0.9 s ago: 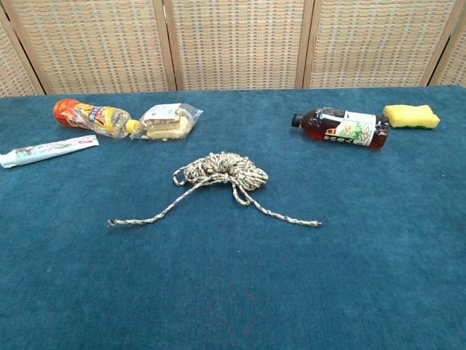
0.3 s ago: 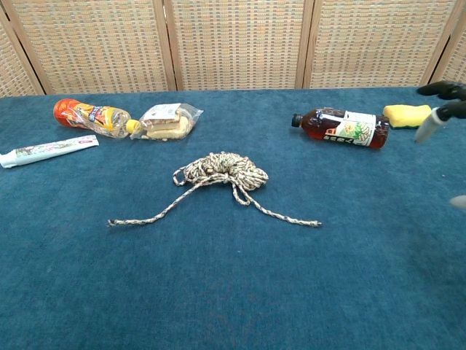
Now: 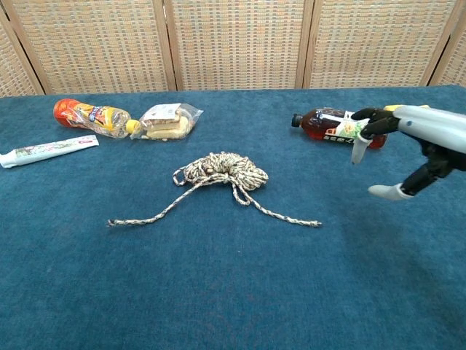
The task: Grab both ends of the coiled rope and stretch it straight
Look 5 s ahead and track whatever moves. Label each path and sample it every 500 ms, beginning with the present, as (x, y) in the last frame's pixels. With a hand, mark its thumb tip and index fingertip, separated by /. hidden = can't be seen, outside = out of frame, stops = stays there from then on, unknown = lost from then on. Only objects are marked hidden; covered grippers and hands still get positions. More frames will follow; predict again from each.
left robot hand: outside outside outside outside outside outside outside (67, 225)/(90, 189) (99, 230)/(115, 207) (111, 230)/(122, 213) (117, 227)/(126, 217)
right robot hand: (370, 190)/(355, 162) (296, 219)/(291, 203) (296, 229)/(293, 217) (301, 227)/(300, 220) (302, 224)/(302, 220) stops

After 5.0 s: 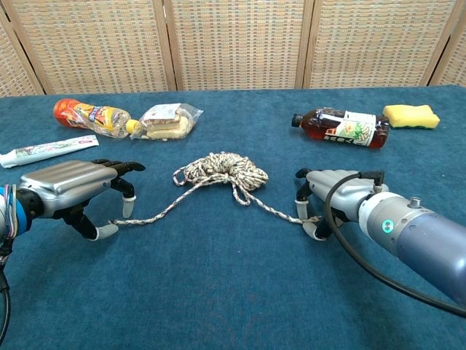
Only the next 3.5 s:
coiled beige braided rope: (222, 177) (222, 177) (222, 177) (221, 177) (203, 187) (206, 176) (210, 169) (218, 182)
left robot hand: (117, 227)/(126, 217) (120, 229)/(127, 220) (120, 223)/(122, 219) (110, 212)/(111, 209) (44, 167)/(45, 163) outside outside outside
right robot hand: (304, 224)/(303, 220) (304, 223)/(304, 219) (304, 223)/(304, 219) (305, 222)/(304, 219) (326, 198)/(325, 193) (387, 169)/(386, 165) (404, 169)/(403, 165) (413, 170)/(400, 114)

